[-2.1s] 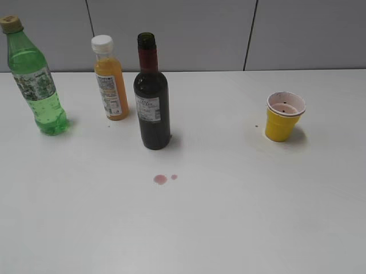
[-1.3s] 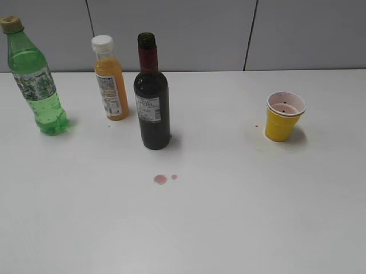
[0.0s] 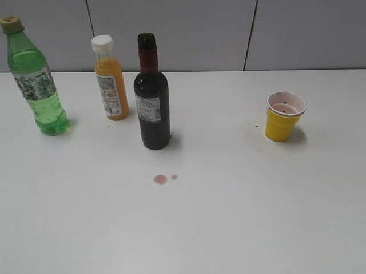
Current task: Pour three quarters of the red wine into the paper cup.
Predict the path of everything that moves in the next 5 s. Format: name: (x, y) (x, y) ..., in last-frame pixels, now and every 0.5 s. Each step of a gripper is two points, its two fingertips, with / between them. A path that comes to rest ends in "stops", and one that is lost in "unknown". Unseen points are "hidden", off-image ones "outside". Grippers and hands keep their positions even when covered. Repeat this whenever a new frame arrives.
robot's right gripper: outside outside outside outside (316, 152)/(348, 143) (305, 159)/(335, 150) (289, 147)/(315, 137) (282, 138)/(307, 127) (278, 135)/(302, 125) (272, 138)/(295, 128) (271, 136)/(293, 125)

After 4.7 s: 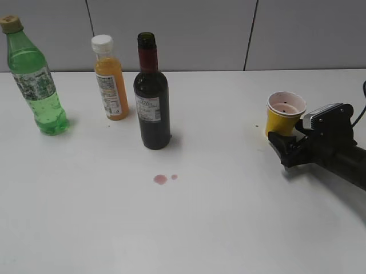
yellow paper cup: (285, 116) (283, 116) (282, 116) (282, 115) (267, 123) (231, 140) (192, 155) (181, 154) (175, 152) (175, 156) (174, 159)
robot's right gripper: (272, 136)/(294, 125) (271, 131)/(293, 121) (261, 131)/(283, 120) (260, 127)/(281, 118) (252, 132)/(267, 123) (214, 163)/(221, 148) (172, 180)/(179, 160) (166, 180)/(172, 158) (162, 177)/(167, 157) (162, 179)/(167, 159) (163, 182)/(167, 161)

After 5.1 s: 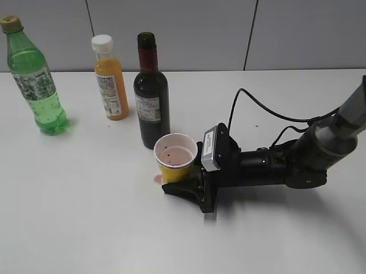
robot's right gripper: (164, 188)/(169, 164) (165, 190)/(170, 163) (185, 190)/(189, 163) (215, 166)/(221, 139) (352, 18)/outside outside stops

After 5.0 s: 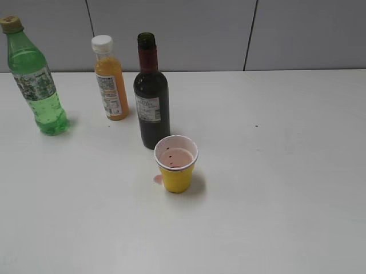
robot's left gripper: outside outside outside outside outside (28, 40)/(58, 57) (65, 57)/(87, 85) (92, 72)/(113, 96) (122, 82)/(136, 105) (123, 79)/(138, 98) (134, 89)/(147, 108)

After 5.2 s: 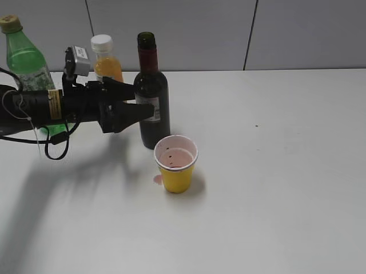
dark red wine bottle: (152, 96) (154, 96) (159, 96) (159, 96) (159, 96) (159, 95) (160, 95) (160, 95) (156, 93) (138, 77) (127, 83)
robot's left gripper: (139, 87)/(151, 106) (148, 90)/(160, 108) (161, 90)/(173, 108) (163, 89)/(176, 106) (167, 86)/(179, 103) (169, 88)/(181, 105) (170, 91)/(182, 108) (170, 92)/(182, 107) (169, 90)/(180, 107) (150, 70)/(159, 93) (129, 67)/(137, 95)

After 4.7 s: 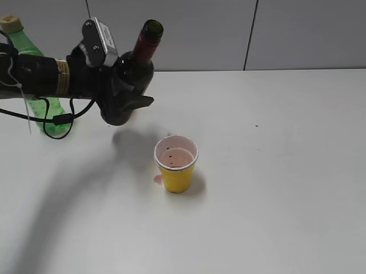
dark red wine bottle: (130, 78) (125, 86) (121, 94) (117, 101) (119, 105) (121, 109) (120, 109) (119, 108) (120, 108) stops
robot's left gripper: (141, 70)/(150, 95) (125, 74)/(131, 102) (118, 80)/(119, 109) (120, 86)/(117, 114) (123, 92)/(117, 119) (126, 95)/(117, 122) (126, 94)/(115, 120) (121, 93)/(109, 119) (123, 93)/(111, 119) (123, 89)/(110, 115) (125, 90)/(112, 116)

